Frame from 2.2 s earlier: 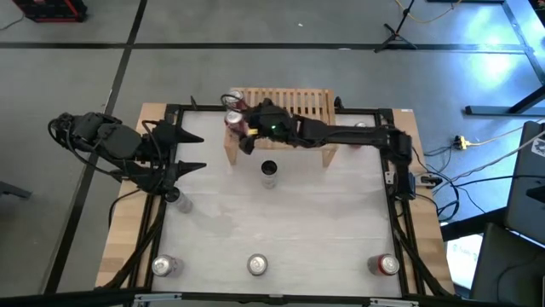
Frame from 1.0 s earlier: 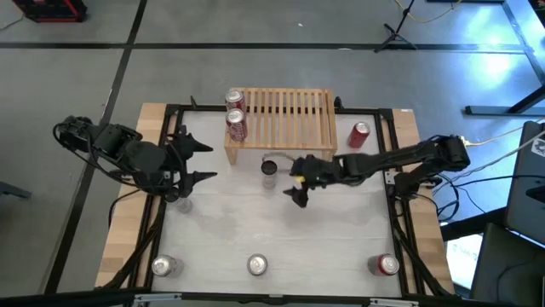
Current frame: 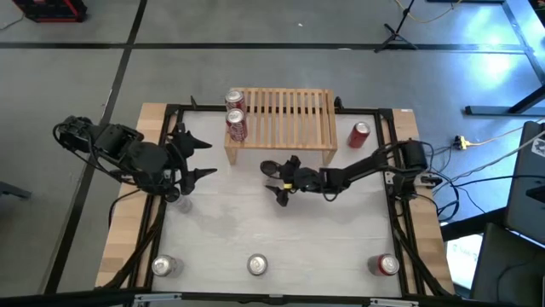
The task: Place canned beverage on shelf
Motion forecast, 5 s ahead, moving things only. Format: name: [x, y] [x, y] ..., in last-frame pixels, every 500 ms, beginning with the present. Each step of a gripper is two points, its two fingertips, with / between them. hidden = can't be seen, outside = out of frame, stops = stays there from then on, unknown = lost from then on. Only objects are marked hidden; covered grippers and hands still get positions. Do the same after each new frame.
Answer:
silver can with black top: [269, 174] [267, 176] [257, 137] [263, 97] [256, 103] [256, 105] stops
robot's left gripper: [213, 147]/[217, 169] [212, 150]/[215, 172] [204, 147]/[205, 168] [204, 141]/[207, 164] [203, 138]/[207, 160] [203, 136]/[207, 158] [203, 136]/[207, 158] [203, 136]/[207, 158] [203, 137]/[207, 159] [186, 166]/[192, 183] [166, 192]/[182, 202]
robot's right gripper: [265, 185]/[272, 169] [260, 181]/[264, 171] [250, 143]/[256, 132] [255, 104]/[261, 95] [250, 108]/[255, 99] [251, 111]/[256, 101] [248, 114]/[255, 103] [250, 108]/[259, 92] [268, 93]/[278, 76] [284, 149]/[293, 129] [291, 159]/[297, 138]

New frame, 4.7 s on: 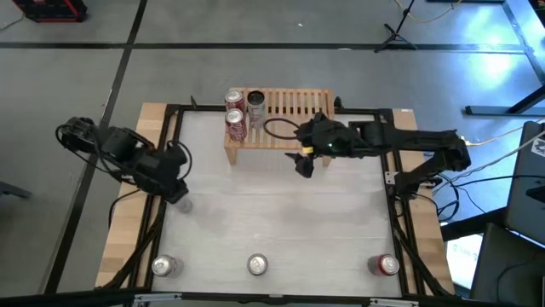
silver can with black top: [179, 200] [179, 200] [179, 200] [179, 200] [179, 200] [185, 202] [225, 206] [266, 190] [269, 182] [263, 170] [262, 128]
robot's left gripper: [177, 178]/[188, 192] [166, 190]/[182, 199] [170, 185]/[186, 194] [165, 186]/[179, 196] [159, 189]/[174, 199] [170, 195]/[177, 204] [210, 197]/[216, 208] [250, 179]/[255, 191] [254, 174]/[259, 187] [249, 166]/[254, 182] [210, 137]/[215, 155]
robot's right gripper: [286, 154]/[295, 134] [292, 163]/[296, 142] [292, 166]/[295, 145] [291, 166]/[295, 145] [290, 166]/[294, 145] [294, 170]/[299, 150] [292, 193]/[293, 172] [276, 194]/[276, 172] [263, 196]/[263, 175] [260, 181]/[261, 168] [259, 132]/[263, 121]

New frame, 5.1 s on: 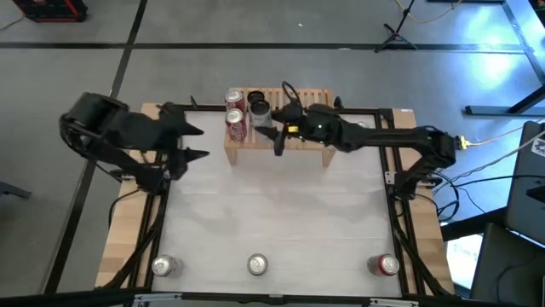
silver can with black top: [261, 118] [253, 124] [254, 123] [256, 125] stops
robot's left gripper: [204, 134]/[209, 152] [197, 133]/[201, 152] [198, 134]/[202, 152] [198, 134]/[202, 152] [199, 135]/[203, 153] [199, 135]/[203, 153] [199, 135]/[203, 153] [199, 133]/[203, 152] [206, 145]/[211, 163] [208, 199]/[216, 213] [171, 252]/[187, 261]
robot's right gripper: [256, 127]/[260, 117] [248, 128]/[253, 118] [250, 129]/[255, 119] [249, 130]/[254, 119] [248, 130]/[257, 114] [248, 124]/[257, 107] [248, 111]/[258, 93] [249, 101]/[260, 81] [274, 111]/[280, 88] [320, 151]/[320, 128] [332, 181]/[328, 159]

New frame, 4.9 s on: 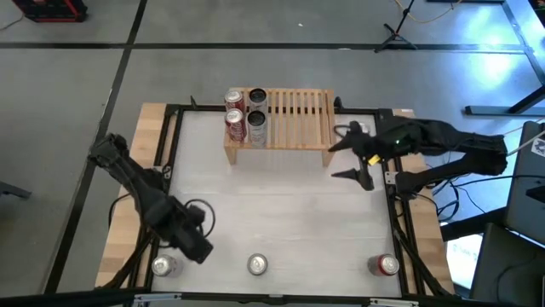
silver can: [167, 266] hidden hidden hidden hidden hidden [225, 229] hidden hidden hidden [253, 211]
robot's left gripper: [179, 244]/[193, 254] [157, 264]/[174, 272] [149, 261]/[173, 271] [149, 260]/[173, 270] [152, 264]/[174, 274] [158, 255]/[170, 266] [211, 216]/[217, 232] [242, 192]/[241, 208] [253, 198]/[249, 214] [253, 199]/[247, 219] [240, 190]/[238, 213]
robot's right gripper: [332, 176]/[328, 153] [332, 188]/[327, 165] [331, 187]/[327, 164] [331, 187]/[328, 164] [330, 187]/[326, 164] [329, 183]/[326, 160] [322, 183]/[324, 162] [311, 197]/[315, 179] [311, 195]/[315, 177] [311, 195]/[315, 177] [294, 209]/[296, 191]

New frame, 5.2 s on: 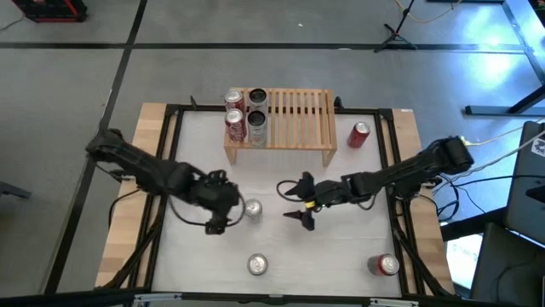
silver can: [253, 211] [253, 211] [253, 211] [264, 183] [274, 156] [288, 118] [286, 112] stops
robot's left gripper: [231, 197]/[231, 219] [222, 205]/[224, 226] [222, 205]/[224, 226] [219, 207]/[221, 229] [213, 181]/[215, 203] [218, 170]/[223, 191] [221, 157]/[229, 176] [221, 155]/[229, 175] [221, 155]/[229, 175] [222, 155]/[230, 175] [223, 161]/[230, 182]
robot's right gripper: [284, 214]/[285, 195] [265, 222]/[266, 203] [248, 219]/[251, 201] [244, 218]/[246, 202] [266, 167]/[271, 149] [284, 119]/[290, 105] [277, 117]/[283, 105] [276, 118]/[282, 105] [274, 121]/[281, 106] [273, 106]/[280, 89] [288, 125]/[289, 105]

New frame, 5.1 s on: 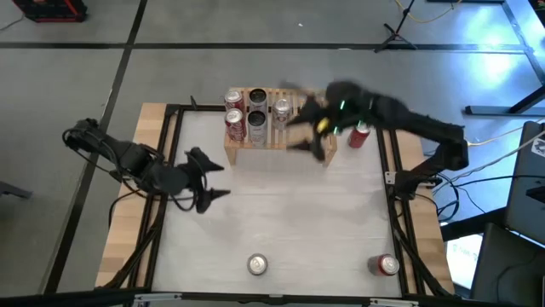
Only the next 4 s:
silver can: [257, 264] [257, 264] [257, 264] [257, 264] [258, 263] [261, 263] [259, 252] [264, 206] [271, 157]
robot's left gripper: [225, 169]/[231, 190] [230, 214]/[234, 236] [233, 254]/[239, 274] [242, 259]/[249, 278] [237, 251]/[247, 268] [240, 247]/[251, 262] [227, 243]/[236, 262] [216, 231]/[220, 252] [209, 208]/[209, 230]
robot's right gripper: [286, 146]/[286, 126] [287, 228]/[283, 205] [288, 259]/[283, 237] [269, 270]/[264, 249] [261, 273]/[257, 252] [260, 274]/[256, 253] [259, 271]/[256, 253] [258, 218]/[258, 200] [264, 157]/[270, 141]

